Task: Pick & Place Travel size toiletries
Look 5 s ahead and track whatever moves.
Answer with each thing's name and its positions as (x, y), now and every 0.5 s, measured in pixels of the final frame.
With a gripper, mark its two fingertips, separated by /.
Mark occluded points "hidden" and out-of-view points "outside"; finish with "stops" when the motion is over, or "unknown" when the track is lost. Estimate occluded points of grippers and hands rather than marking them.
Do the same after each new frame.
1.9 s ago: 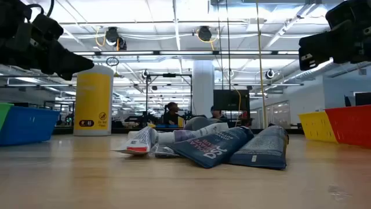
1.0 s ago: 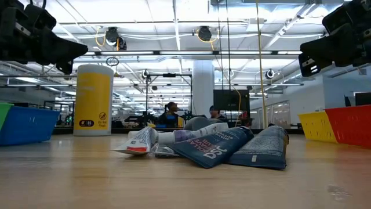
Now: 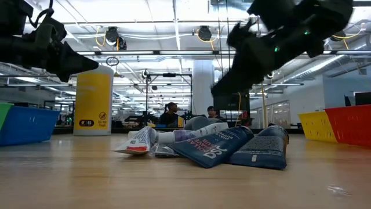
dark gray tube: (213, 125) (214, 125) (218, 125) (233, 126) (233, 126) (233, 123) (261, 100) (342, 100) hidden hidden hidden
robot's left gripper: (101, 65)/(101, 65) (103, 69)/(103, 69) (103, 68)/(103, 68) (103, 68)/(103, 68) (103, 69)/(103, 68) (103, 69)/(103, 69) (102, 70)/(102, 70) (103, 70)/(102, 69) (103, 69)/(103, 68) (103, 68)/(103, 68) (105, 58)/(104, 57)
robot's right gripper: (217, 90)/(217, 93) (205, 119)/(211, 118) (209, 121)/(212, 119) (258, 77)/(257, 77) (229, 112)/(228, 110) (234, 133)/(231, 128) (271, 97)/(265, 97) (354, 94)/(345, 94) (357, 109)/(345, 106) (352, 101)/(341, 96) (247, 55)/(243, 60)

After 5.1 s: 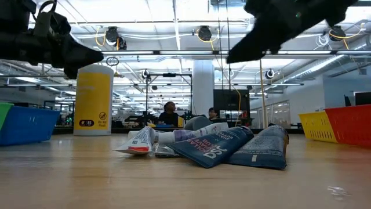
small white tube: (151, 136) (151, 136) (151, 136) (151, 136) (151, 136) (150, 137) (150, 137) (150, 137) (133, 110) (111, 77) (21, 93)
robot's left gripper: (106, 56)/(106, 55) (131, 57)/(131, 56) (165, 77)/(166, 76) (169, 107)/(175, 103) (169, 123)/(176, 121) (161, 131)/(169, 132) (162, 145)/(170, 147) (162, 147)/(168, 149) (161, 142)/(162, 142) (126, 84)/(125, 82) (29, 103)/(25, 102)
robot's right gripper: (231, 53)/(229, 58) (221, 117)/(217, 113) (221, 118)/(217, 114) (220, 116)/(216, 113) (219, 115)/(216, 112) (218, 114)/(215, 111) stops

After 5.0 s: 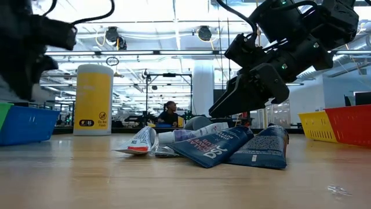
robot's left gripper: (29, 103)/(25, 102) (16, 120)/(9, 121) (78, 96)/(68, 90) (161, 53)/(157, 43) (184, 64)/(188, 57) (198, 53)/(201, 43) (200, 69)/(204, 62) (224, 93)/(226, 85) (222, 105)/(229, 103) (221, 109)/(227, 106) (213, 122)/(218, 120)
robot's right gripper: (217, 112)/(214, 110) (217, 112)/(214, 110) (216, 111)/(213, 108) (245, 109)/(237, 108) (242, 139)/(238, 130) (238, 113)/(237, 105) (253, 129)/(245, 124) (247, 117)/(246, 107) (265, 133)/(255, 129) (260, 146)/(253, 142) (250, 131)/(249, 127)

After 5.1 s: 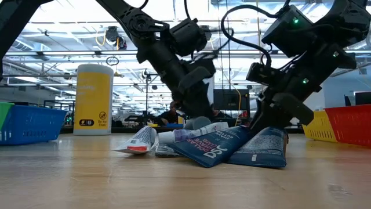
rounded gray tube: (198, 127) (188, 127) (183, 128) stops
robot's left gripper: (207, 126)/(213, 124) (192, 136)/(198, 137) (192, 126)/(197, 125) (203, 113)/(209, 113) (221, 120)/(229, 121) (221, 126)/(226, 130) (216, 115)/(224, 116) (214, 135)/(222, 137) (214, 136)/(221, 138) (213, 112)/(220, 110) (205, 108)/(212, 110)
robot's right gripper: (251, 132)/(249, 129) (233, 138)/(232, 136) (246, 131)/(245, 129) (252, 124)/(250, 121) (260, 136)/(248, 126) (262, 131)/(251, 120) (274, 125)/(260, 112) (262, 140)/(244, 119) (257, 129)/(243, 108) (261, 117)/(249, 102) (262, 115)/(251, 109)

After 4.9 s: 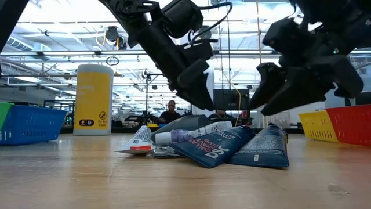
robot's left gripper: (206, 108)/(213, 110) (213, 124)/(221, 124) (193, 143)/(199, 145) (197, 123)/(203, 123) (189, 132)/(189, 133) (201, 136)/(201, 137) (222, 115)/(222, 115) (221, 124)/(221, 124) (203, 141)/(203, 142) (214, 114)/(214, 114) (219, 132)/(219, 132)
robot's right gripper: (264, 109)/(252, 104) (254, 134)/(242, 123) (247, 136)/(240, 122) (254, 114)/(245, 112) (243, 136)/(243, 136) (233, 116)/(233, 116) (237, 118)/(237, 118) (233, 135)/(233, 134) (244, 137)/(244, 137) (242, 113)/(242, 113) (247, 124)/(251, 132)

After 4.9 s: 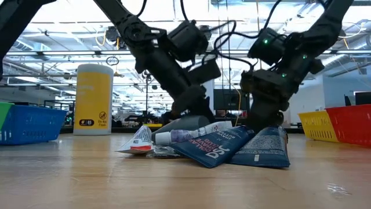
robot's left gripper: (220, 131)/(220, 131) (221, 143)/(221, 143) (225, 153)/(225, 153) (222, 145)/(222, 145) (201, 87)/(201, 87) (185, 108)/(185, 108) (186, 110)/(187, 110) (190, 103)/(191, 103) (191, 104)/(191, 104) (191, 104)/(191, 104) (188, 109)/(188, 109)
robot's right gripper: (247, 122)/(250, 128) (245, 124)/(248, 133) (243, 130)/(245, 139) (251, 137)/(251, 139) (251, 129)/(251, 128) (287, 72)/(287, 73) outside outside outside (268, 48)/(264, 56) (248, 122)/(250, 121)

